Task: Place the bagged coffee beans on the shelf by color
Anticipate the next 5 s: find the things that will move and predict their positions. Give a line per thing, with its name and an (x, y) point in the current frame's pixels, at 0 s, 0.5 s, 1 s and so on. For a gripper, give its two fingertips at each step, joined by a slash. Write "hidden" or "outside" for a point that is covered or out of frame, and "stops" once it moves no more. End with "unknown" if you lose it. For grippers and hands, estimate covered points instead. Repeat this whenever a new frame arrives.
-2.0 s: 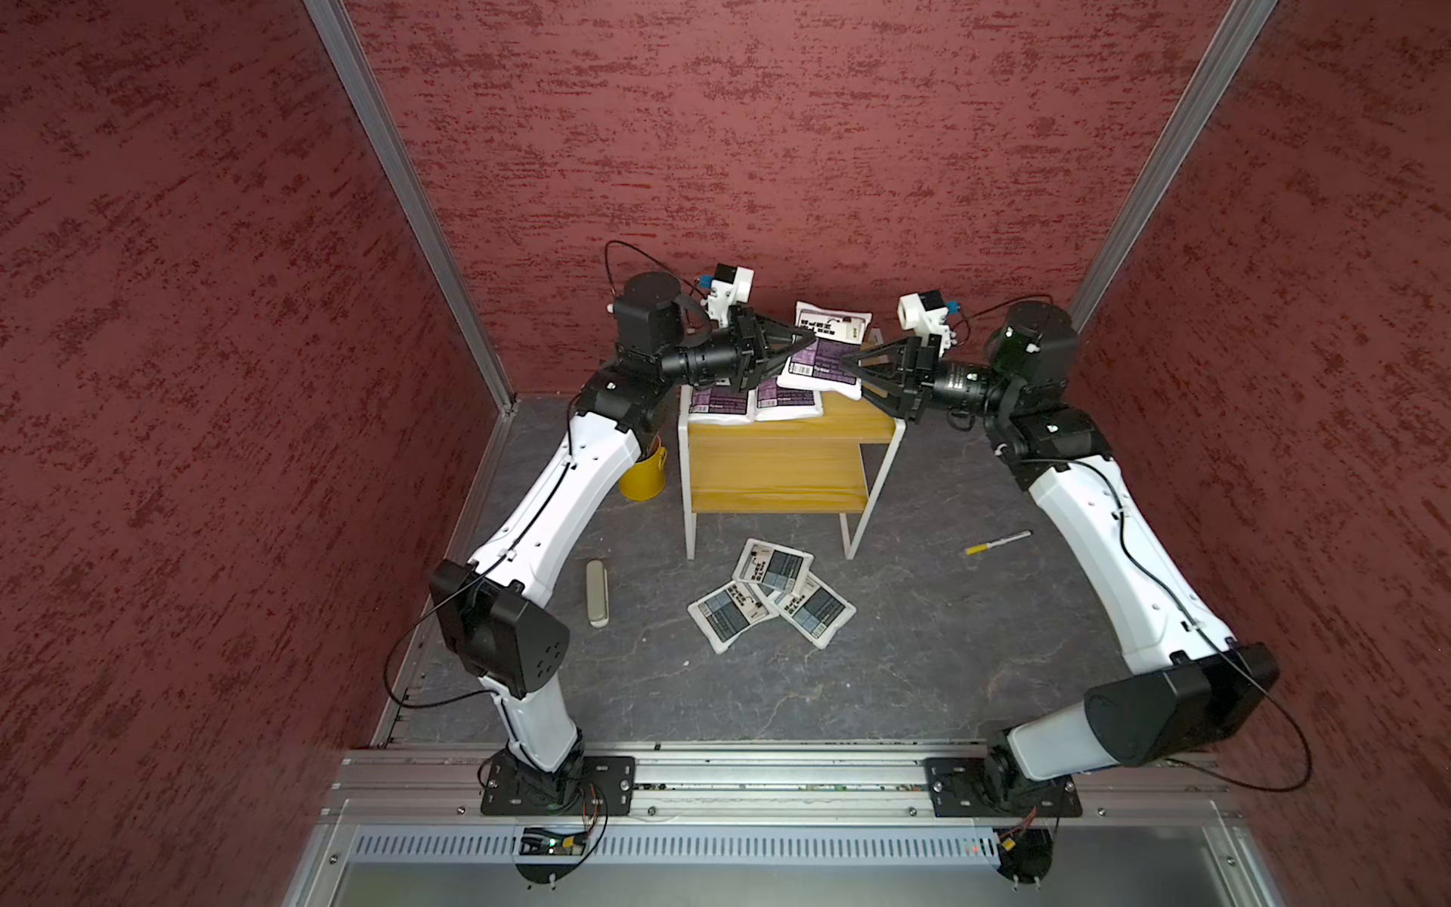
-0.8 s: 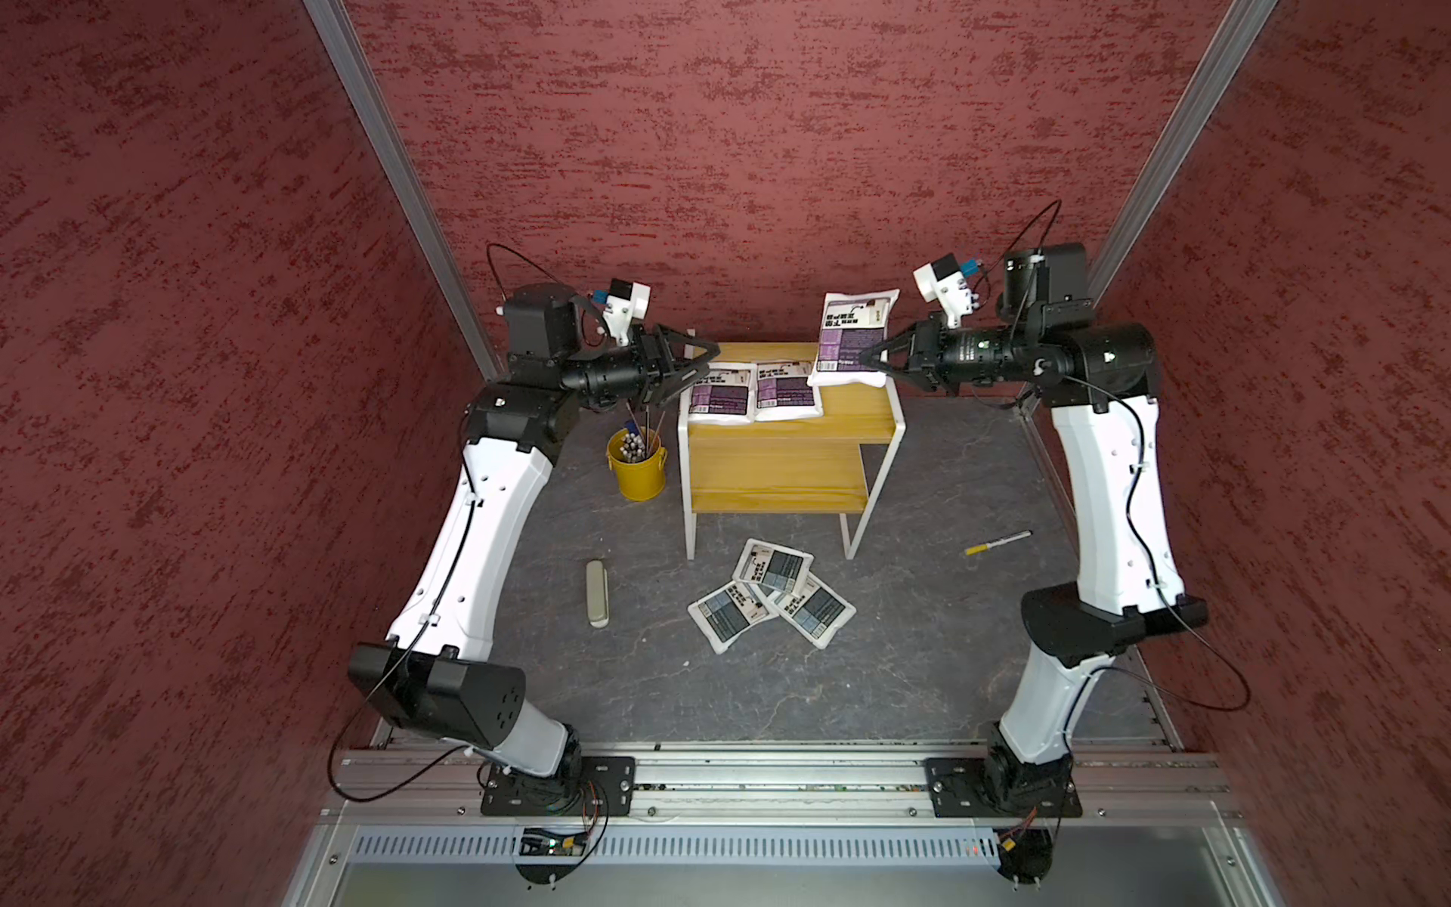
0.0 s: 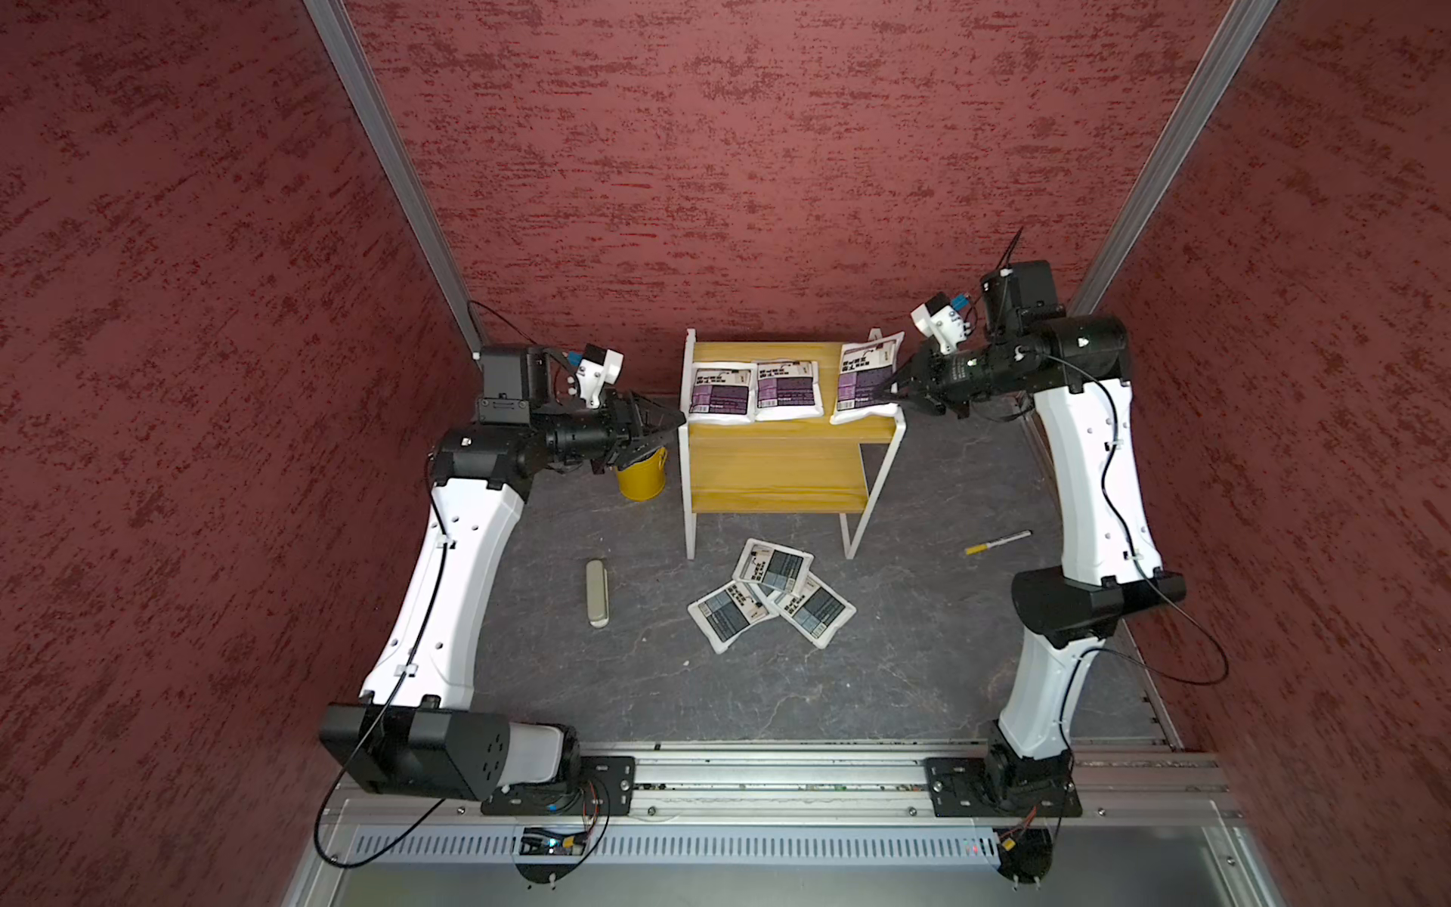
robot's left gripper: (670, 434)/(682, 418) (668, 434)/(680, 418) (668, 438)/(680, 421) (667, 441)/(679, 424) (665, 440)/(677, 423) (663, 457)/(676, 439) (699, 560)/(720, 544) (692, 624)/(715, 603) (690, 619)/(710, 599) stops
robot's right gripper: (880, 393)/(883, 395) (867, 384)/(881, 393) (864, 373)/(883, 387) (863, 362)/(883, 378) (867, 355)/(895, 376) (871, 361)/(899, 380) (847, 495)/(874, 506) (831, 609)/(860, 628) (823, 621)/(843, 644) (824, 616)/(832, 629) (838, 625)/(838, 625)

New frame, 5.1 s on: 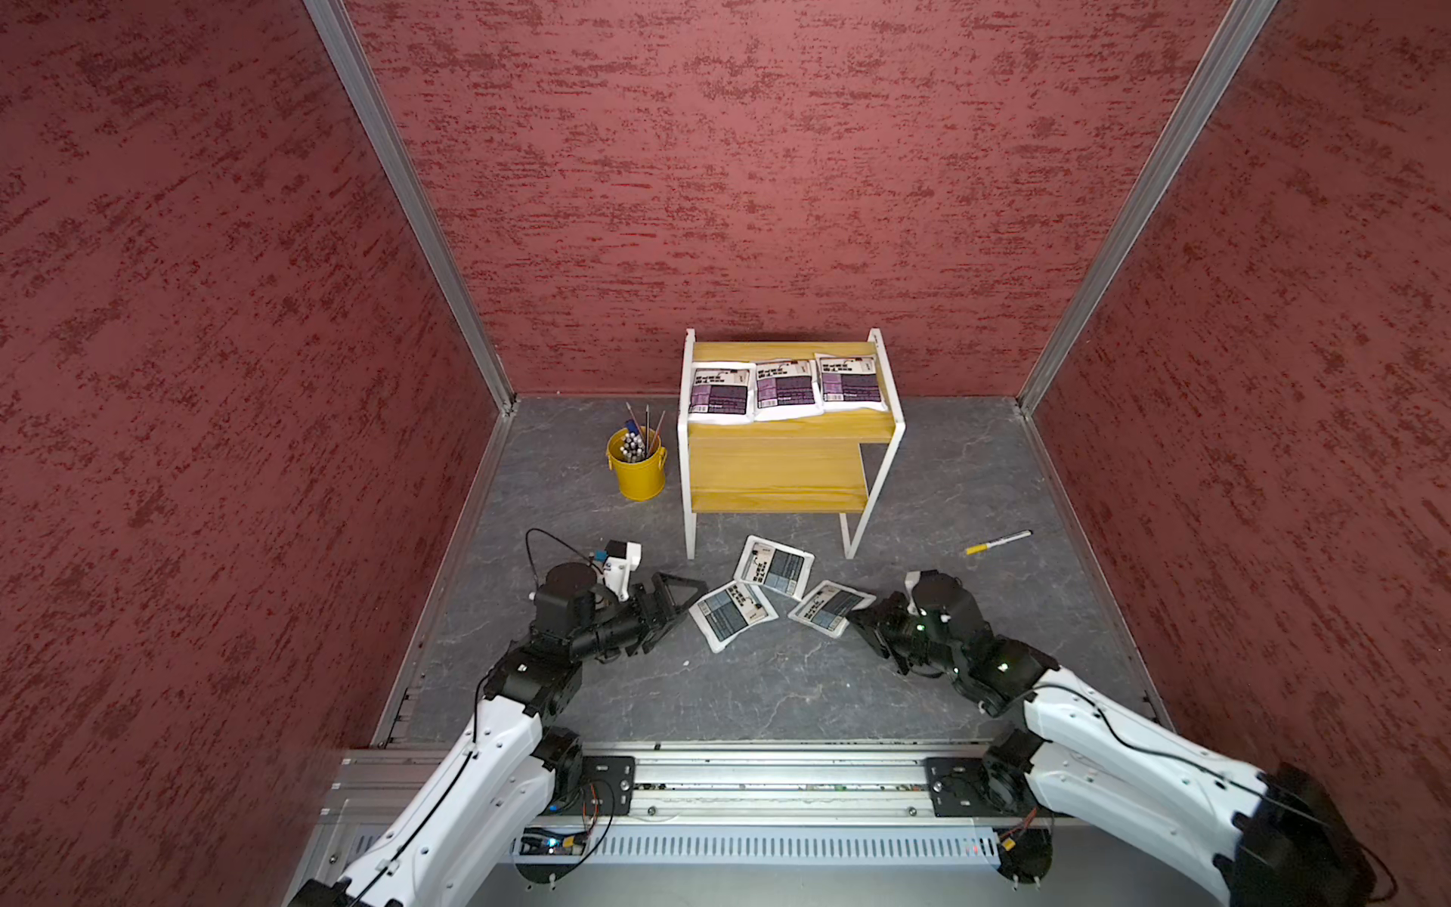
grey-blue coffee bag: (832, 608) (819, 585) (766, 558) (753, 558) (739, 558) stops
robot's left gripper: (686, 612)/(706, 588) (696, 603)/(705, 567) (722, 601)/(725, 553) (741, 590)/(740, 539) (723, 555)/(719, 528) (714, 546)/(713, 534) (715, 543)/(715, 533) (722, 538)/(723, 533) stops
robot's right gripper: (847, 618)/(847, 619) (832, 590)/(833, 591) (781, 564)/(781, 564) (757, 563)/(758, 563) (762, 573)/(762, 573) (763, 576)/(763, 576) (760, 577)/(766, 583) (769, 583)/(780, 595) (796, 564)/(818, 578) (752, 565)/(767, 577) (753, 569)/(756, 572)

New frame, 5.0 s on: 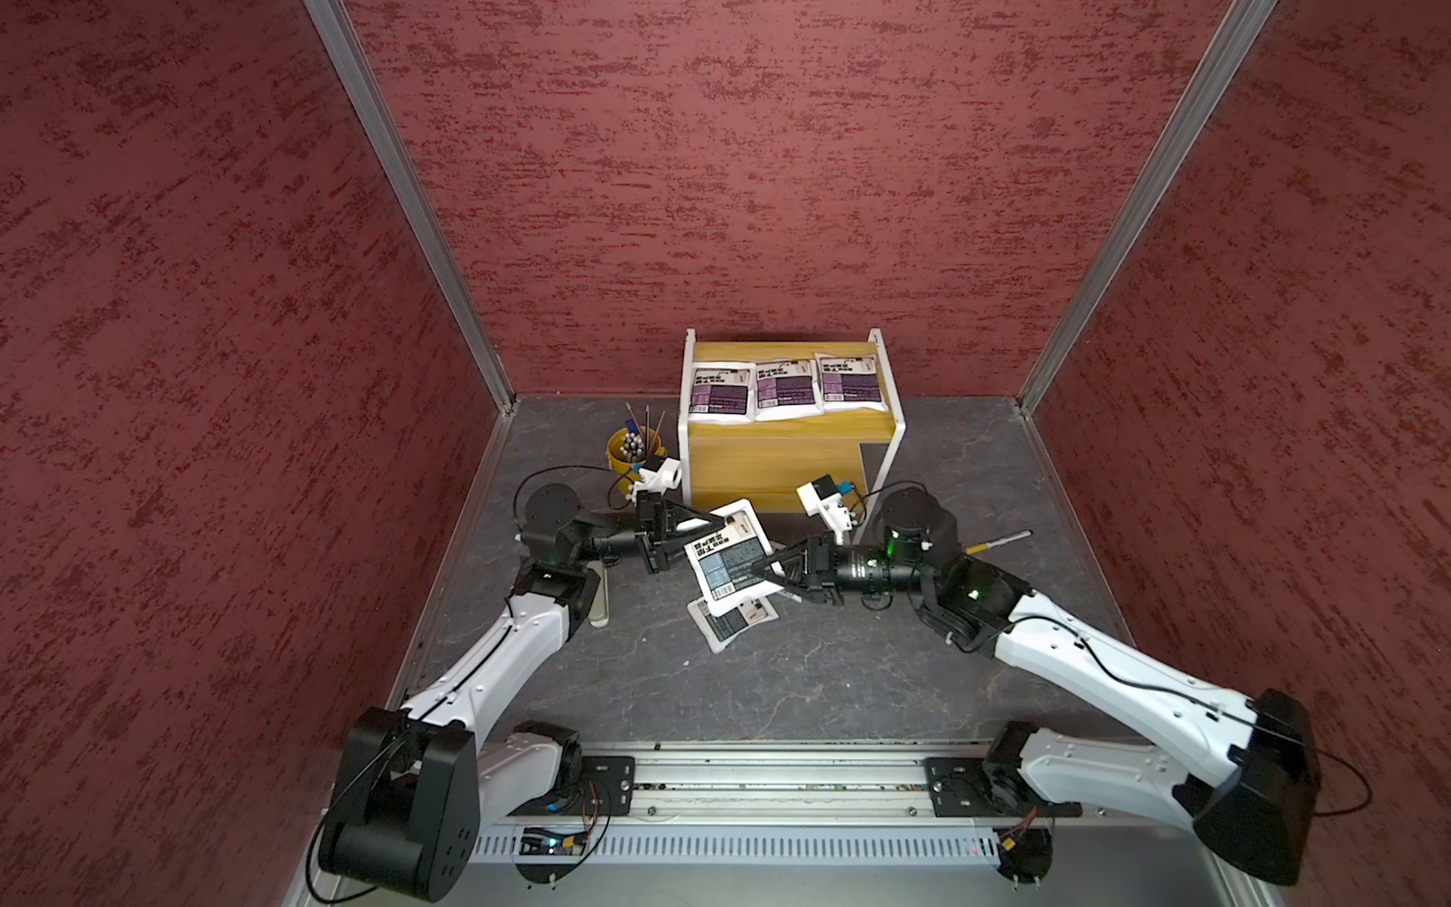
grey-blue coffee bag: (732, 556) (748, 543) (747, 525) (740, 502) (735, 485) (727, 474) stops
robot's left gripper: (723, 528)/(722, 524) (701, 524)/(698, 500) (668, 538)/(672, 513) (658, 561)/(667, 535) (658, 565)/(667, 538) (659, 568)/(669, 542) (659, 569)/(669, 542) (660, 582)/(670, 554) (675, 605)/(686, 575) (678, 634)/(693, 602) (671, 624)/(689, 593)
robot's right gripper: (753, 569)/(756, 572) (763, 564)/(765, 565) (763, 540)/(764, 542) (751, 510)/(752, 511) (747, 497)/(749, 498) (737, 479)/(738, 481) (728, 473)/(745, 490) (748, 508)/(771, 527) (784, 569)/(808, 586) (739, 628)/(760, 647) (729, 621)/(743, 641)

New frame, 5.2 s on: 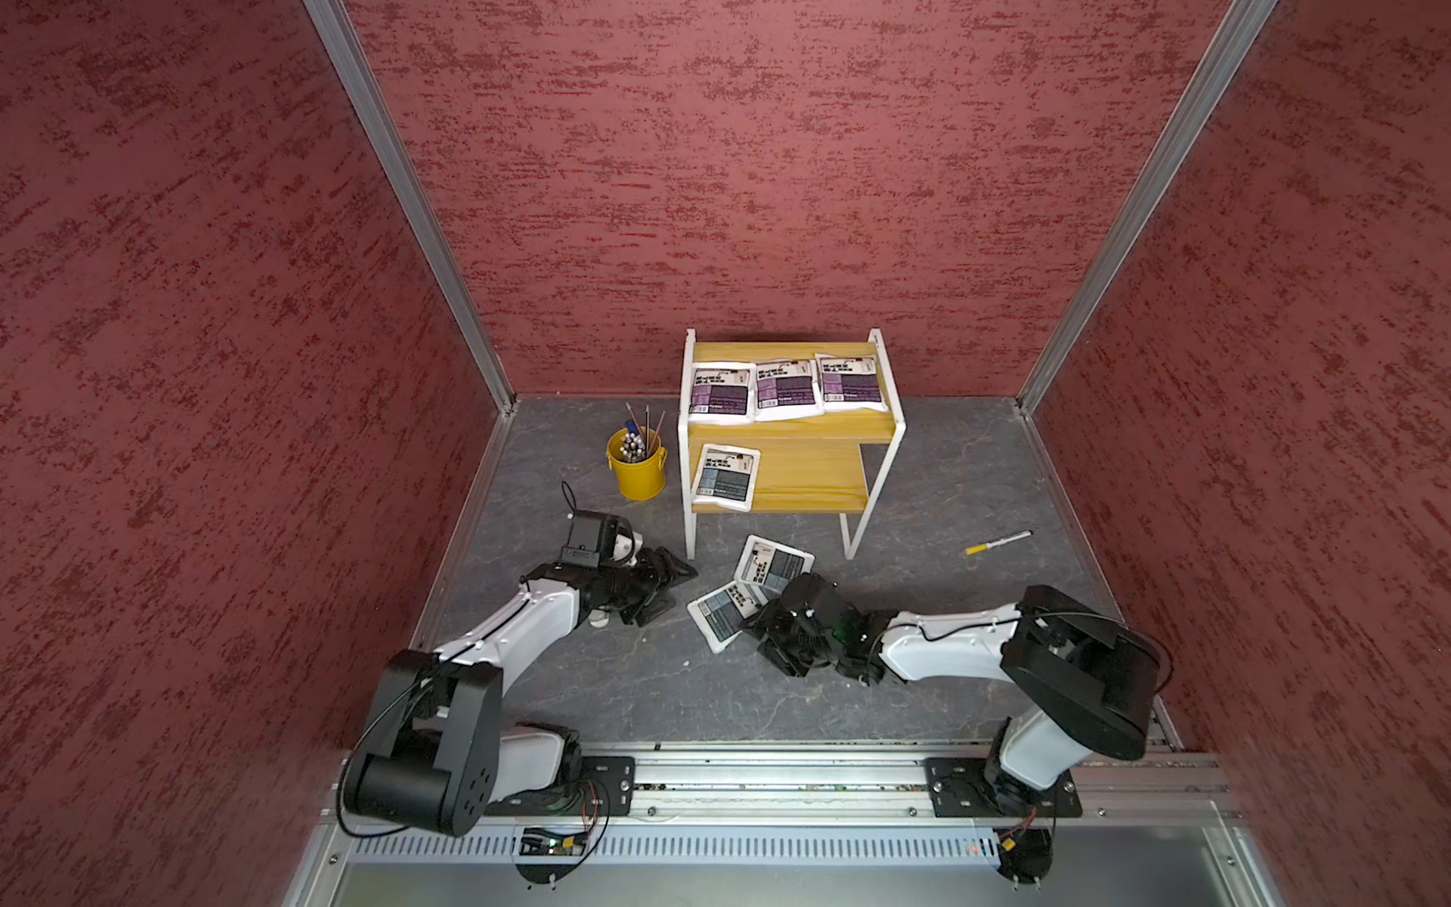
grey-blue coffee bag: (730, 614) (730, 614) (741, 618) (760, 627) (771, 623) (766, 597) (761, 589) (757, 589) (752, 587) (748, 585) (741, 580)
robot's left gripper: (676, 601)/(696, 574) (696, 593)/(717, 570) (719, 615)/(741, 595) (731, 627)/(752, 608) (715, 658)/(739, 636) (725, 634)/(740, 613) (738, 600)/(747, 585) (745, 586)/(748, 581) (735, 586)/(737, 581) (729, 569)/(730, 566) (720, 566)/(721, 564)
robot's right gripper: (741, 626)/(758, 648) (750, 636)/(772, 655) (757, 635)/(778, 655) (744, 626)/(759, 638) (775, 646)/(779, 649) (764, 625)/(767, 626) (751, 603)/(752, 604) (747, 606)/(751, 608) (768, 610)/(774, 615) (765, 601)/(770, 608) (759, 596)/(764, 605)

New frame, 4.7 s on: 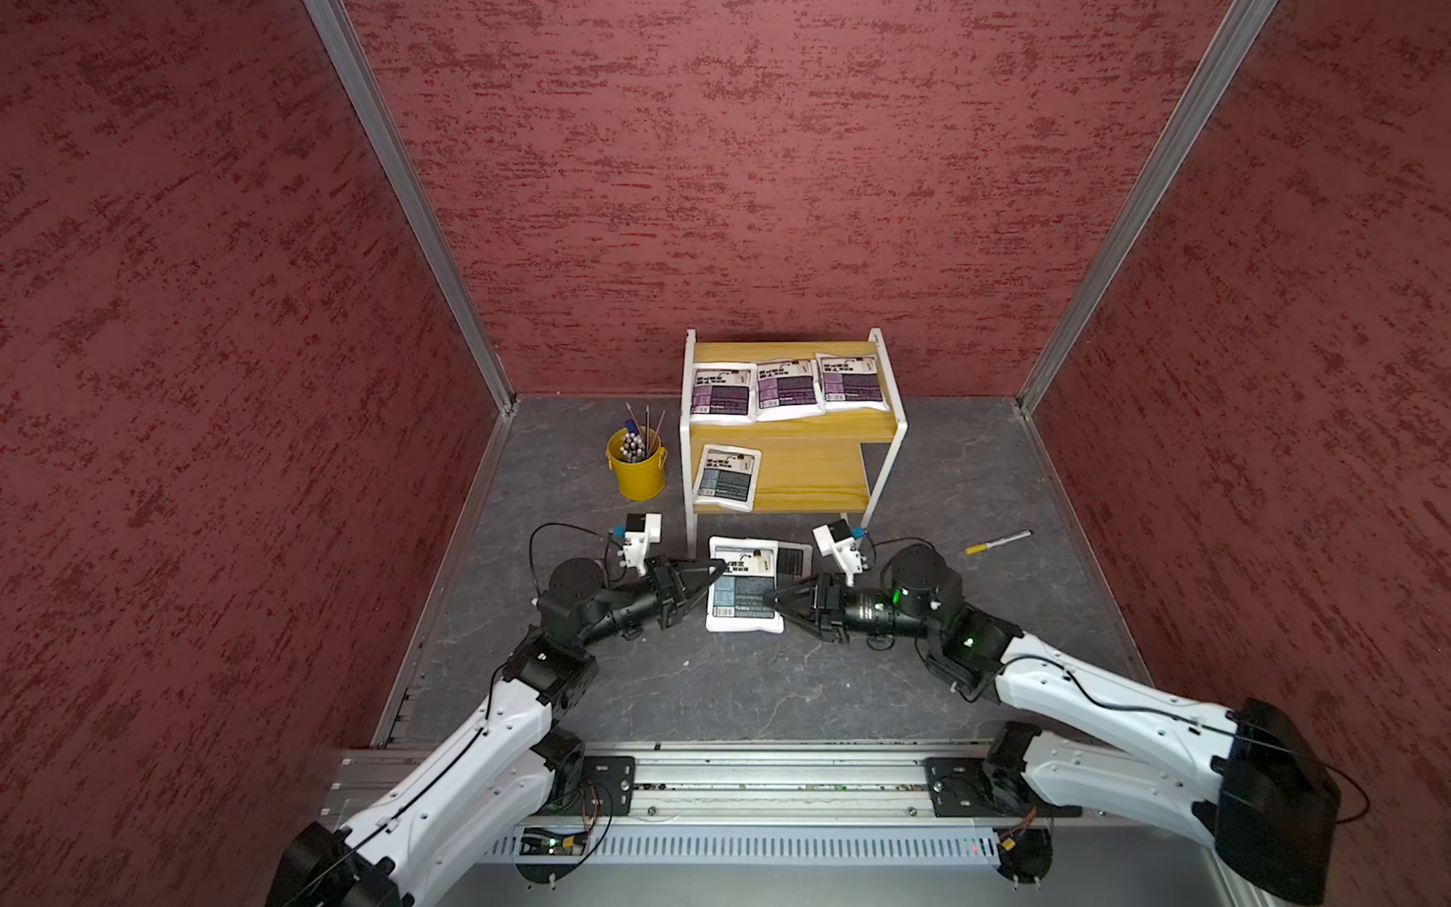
grey-blue coffee bag: (744, 585) (740, 577) (747, 571) (767, 560) (786, 533) (791, 512) (790, 502) stops
robot's left gripper: (725, 567)/(725, 566) (719, 562)/(719, 561) (719, 560)/(720, 556) (711, 565)/(712, 552) (694, 573)/(695, 559) (687, 581)/(689, 566) (683, 586)/(685, 571) (691, 587)/(693, 573) (733, 561)/(739, 543) (753, 545)/(758, 531) (759, 532)/(760, 528)
robot's right gripper: (764, 600)/(769, 607) (756, 597)/(760, 605) (758, 598)/(758, 600) (781, 591)/(782, 592) (799, 553)/(801, 554) (801, 528)/(802, 530) (794, 518)/(795, 520) stops

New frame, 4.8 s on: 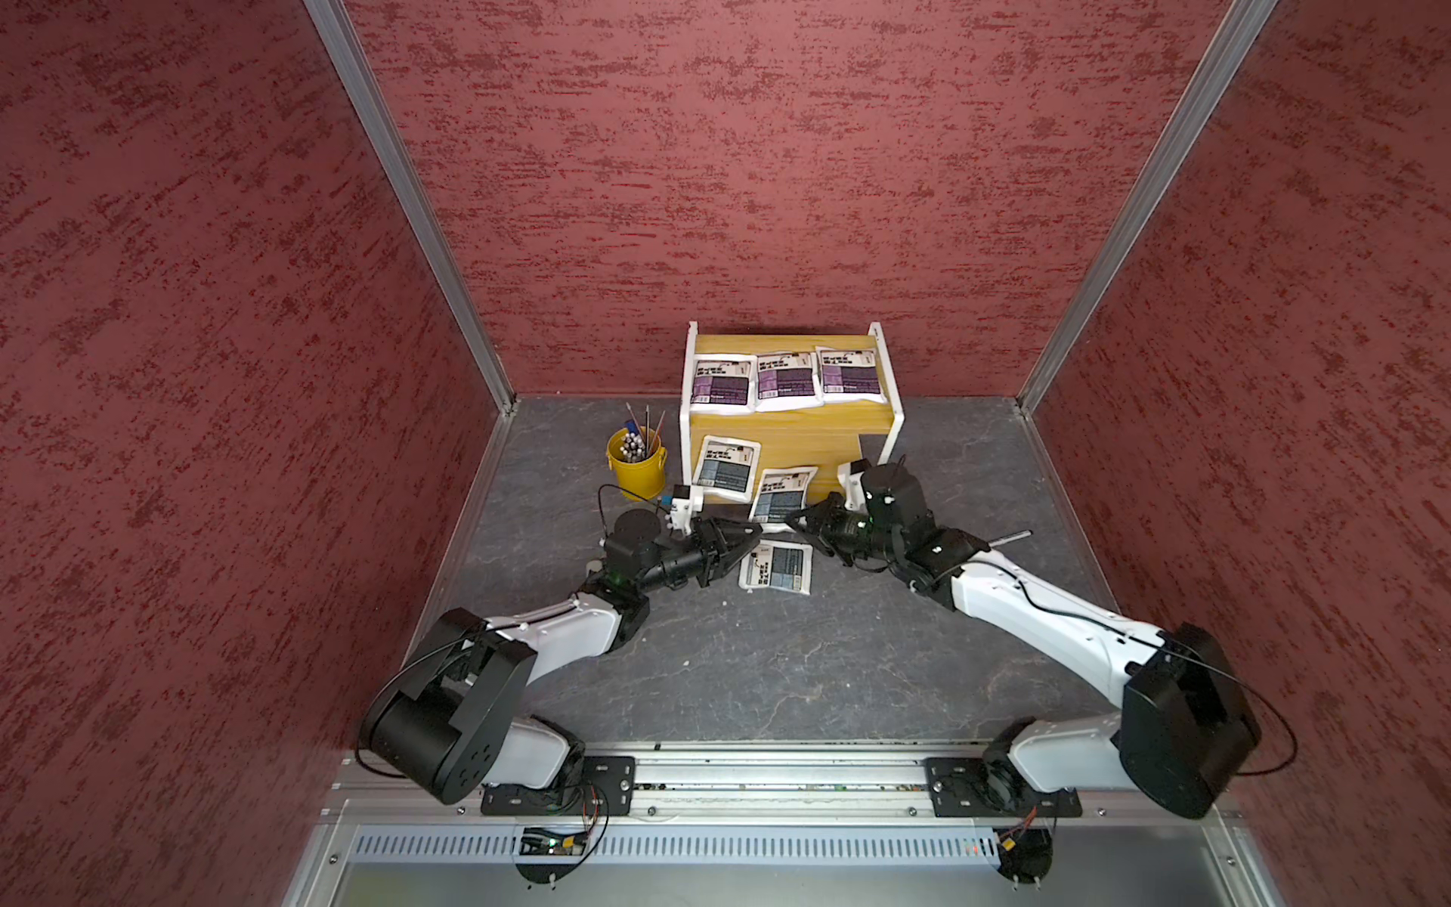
robot's left gripper: (757, 537)/(760, 528) (761, 528)/(761, 527) (763, 525)/(764, 523) (756, 540)/(760, 519) (762, 533)/(765, 518) (765, 515)/(766, 514) (766, 508)/(766, 507) (768, 509)/(768, 509) (770, 510)/(770, 510) (770, 518)/(769, 508) (742, 539)/(741, 525)

